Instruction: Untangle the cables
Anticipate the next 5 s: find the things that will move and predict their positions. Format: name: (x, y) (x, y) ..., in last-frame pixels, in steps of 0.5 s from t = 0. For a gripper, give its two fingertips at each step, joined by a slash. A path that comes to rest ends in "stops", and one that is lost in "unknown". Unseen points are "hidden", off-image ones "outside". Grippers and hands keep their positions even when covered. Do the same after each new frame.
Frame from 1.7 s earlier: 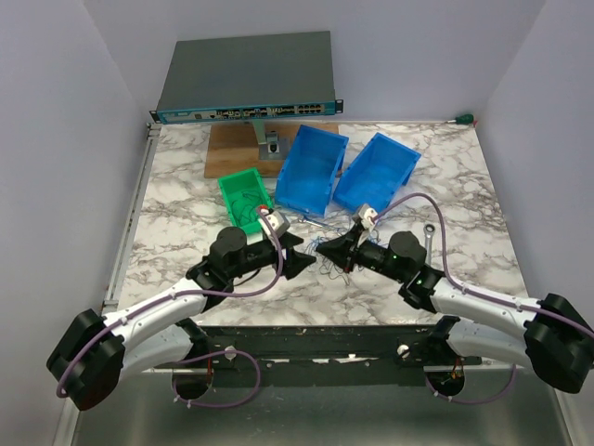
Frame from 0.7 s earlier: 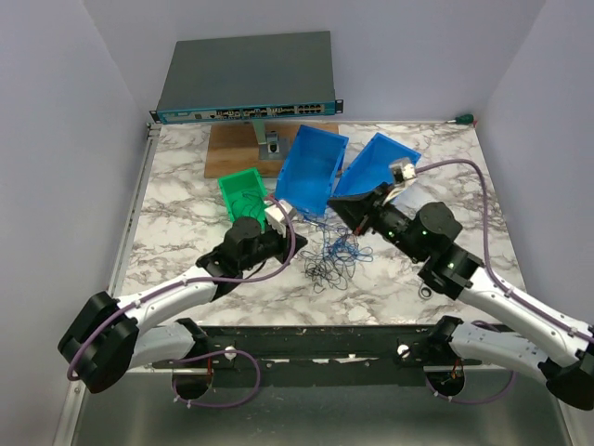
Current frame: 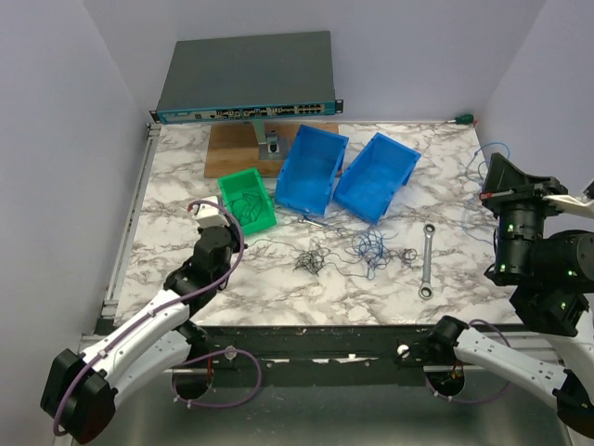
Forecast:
thin blue cable: (483, 190) (431, 174) (380, 157) (374, 152) (379, 158) (375, 178) stops
thin blue cable: (372, 250) (371, 251) (370, 252) (370, 252) (370, 252) (370, 252) (370, 252) (370, 252) (372, 234) (389, 205) (436, 187)
thin blue cable: (366, 246) (364, 247) (362, 248) (362, 248) (362, 248) (362, 248) (362, 248) (362, 248) (356, 239) (347, 234) (347, 238)
thin dark purple cable: (382, 255) (382, 256) (381, 257) (381, 257) (381, 257) (381, 257) (381, 257) (381, 257) (374, 252) (362, 247) (342, 253)
thin black cable: (304, 257) (302, 255) (299, 253) (299, 253) (299, 253) (299, 253) (299, 254) (296, 255) (296, 251) (293, 243) (283, 238)
robot's left gripper: (237, 224)/(237, 224) (280, 234)/(280, 235) (281, 234)/(281, 234) (281, 234)/(282, 234) (282, 234)/(283, 235) (284, 234)/(285, 234) (297, 236)/(309, 244) (305, 245)/(320, 255) (306, 253)/(306, 253) (286, 243)/(286, 243) (258, 231)/(258, 231)
robot's right gripper: (496, 152)/(496, 152) (415, 137)/(415, 137) (372, 135)/(372, 135) (392, 120)/(392, 120) (385, 136)/(386, 136) (381, 151)/(403, 161) (378, 227)/(396, 234) (353, 235)/(370, 237) (357, 227)/(358, 227) (417, 170)/(417, 170) (458, 148)/(458, 148)

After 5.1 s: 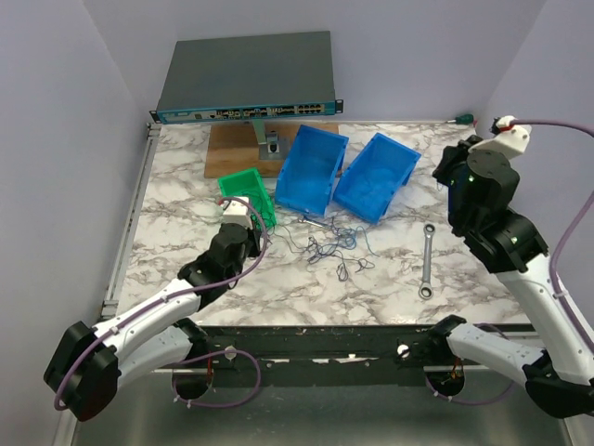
thin blue cable: (444, 186) hidden hidden (382, 170) (374, 184) stops
robot's left gripper: (259, 230)/(259, 230) (270, 229)/(270, 229) (273, 231)/(273, 231) stops
robot's right gripper: (450, 147)/(451, 148) (426, 120)/(426, 120) (403, 116)/(403, 116) (393, 129)/(393, 129) (370, 148)/(393, 152) (355, 220)/(380, 222) (353, 225)/(374, 235) (353, 223)/(369, 235) (353, 227)/(359, 231) (352, 228)/(362, 235) (358, 229)/(358, 229)

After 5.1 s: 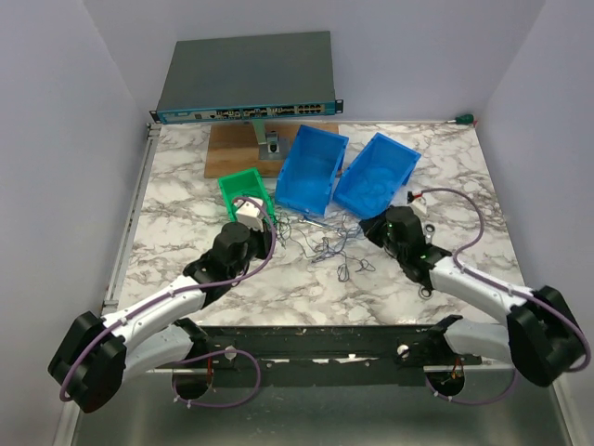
thin blue cable: (347, 231) (401, 202) (394, 210) (386, 195) (379, 184) stops
thin dark purple cable: (341, 255) (373, 249) (391, 242) (389, 242) stops
robot's left gripper: (274, 232)/(275, 233) (266, 231)/(267, 231) (270, 230)/(278, 232) (296, 237)/(312, 250) (295, 235)/(309, 246) (294, 234)/(308, 244) (293, 234)/(307, 244) (292, 232)/(307, 243) (290, 230)/(305, 240) (283, 226)/(303, 238) (278, 225)/(299, 236)
robot's right gripper: (364, 221)/(364, 222) (416, 182)/(416, 183) (399, 183)/(399, 183) (379, 176)/(379, 176) (380, 147)/(380, 147) (382, 128)/(383, 128) (377, 143)/(378, 143) (359, 158)/(372, 160) (362, 174)/(394, 179) (378, 218)/(409, 227) (378, 237)/(404, 250)

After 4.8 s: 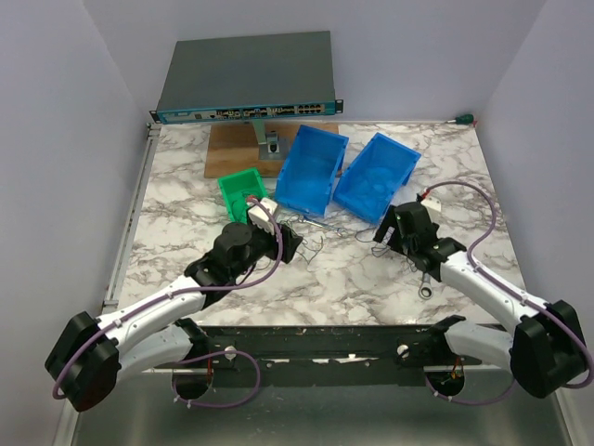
thin dark purple cable: (389, 242) (380, 242) (371, 242) (357, 248) (343, 256) (341, 246) (342, 235) (341, 231) (341, 227) (344, 222) (354, 197)
robot's left gripper: (280, 225)/(301, 236) (276, 226)/(297, 237) (276, 227)/(297, 238) (282, 227)/(302, 240) (290, 234)/(309, 249) (298, 236)/(315, 253) (301, 239)/(317, 256) (303, 239)/(318, 256) (313, 238)/(328, 255) (320, 239)/(335, 254) (321, 239)/(338, 256)
robot's right gripper: (379, 232)/(407, 243) (380, 238)/(399, 248) (375, 242)/(375, 242) (349, 253)/(350, 253) (352, 250)/(352, 250) (355, 219)/(355, 218) (355, 186)/(355, 186) (353, 185)/(353, 185) (350, 179)/(351, 179) (352, 174)/(352, 174) (369, 137)/(369, 137)

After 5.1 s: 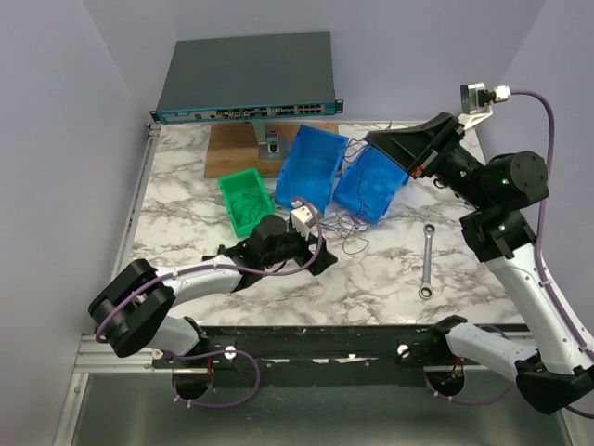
thin dark purple cable: (356, 190) (357, 184) (399, 156) (442, 141) (393, 135) (353, 135) (415, 158) (358, 144) (321, 157) (284, 169) (251, 189)
robot's left gripper: (320, 241)/(338, 258) (336, 231)/(351, 245) (327, 234)/(327, 234) (246, 229)/(247, 229) (277, 229)/(299, 242) (318, 190)/(326, 193) (276, 187)/(298, 187) (264, 195)/(289, 198) (233, 216)/(261, 216) (220, 220)/(247, 213) (193, 233)/(208, 218)
robot's right gripper: (368, 133)/(368, 133) (371, 127)/(371, 127) (441, 100)/(441, 100) (492, 128)/(493, 128) (415, 101)/(416, 101) (383, 98)/(383, 98) (413, 104)/(413, 104) (368, 118)/(368, 118) (326, 136)/(327, 136) (286, 151)/(287, 151) (248, 151)/(249, 151)

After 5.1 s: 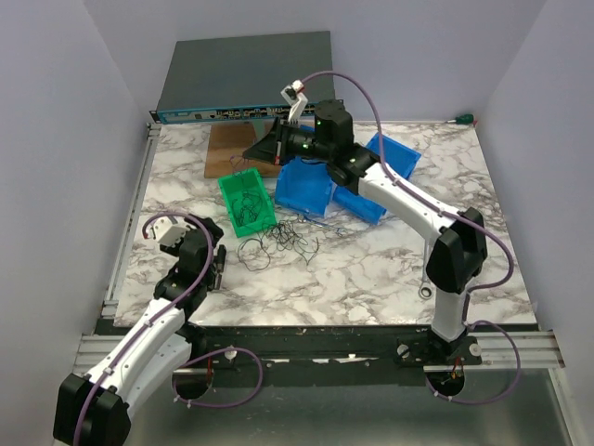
thin dark purple cable: (244, 193) (248, 205) (248, 209) (248, 211) (252, 208) stops
robot's left gripper: (192, 234)/(207, 218) (192, 234)/(207, 219) (197, 231)/(215, 218) (202, 229)/(222, 217) (210, 226)/(235, 216) (223, 221)/(250, 216) (235, 219)/(262, 218) (267, 219)/(291, 229) (280, 217)/(302, 234) (275, 215)/(299, 232) (273, 216)/(297, 232)
robot's right gripper: (244, 155)/(244, 155) (244, 179)/(244, 179) (249, 194)/(250, 194) (256, 194)/(256, 194) (246, 199)/(271, 186) (288, 233)/(317, 221) (306, 257)/(320, 252) (326, 239)/(326, 239) (338, 226)/(339, 225) (362, 215)/(363, 215) (316, 247)/(342, 243)

